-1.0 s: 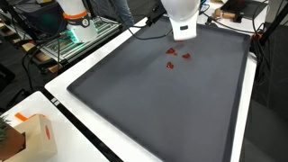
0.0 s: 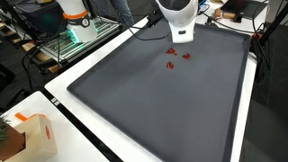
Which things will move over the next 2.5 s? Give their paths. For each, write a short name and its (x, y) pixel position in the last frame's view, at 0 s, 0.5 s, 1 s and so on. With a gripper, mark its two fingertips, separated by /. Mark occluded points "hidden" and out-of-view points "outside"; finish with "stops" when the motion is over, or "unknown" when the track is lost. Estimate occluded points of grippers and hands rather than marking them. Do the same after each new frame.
white plastic spoon: hidden hidden hidden (188, 21) (186, 19) (194, 14)
gripper: (184, 29)/(187, 25) (184, 26)/(188, 22) (185, 22)/(188, 18) (182, 18)/(186, 14) (182, 12)/(186, 9) (189, 5)/(192, 2)

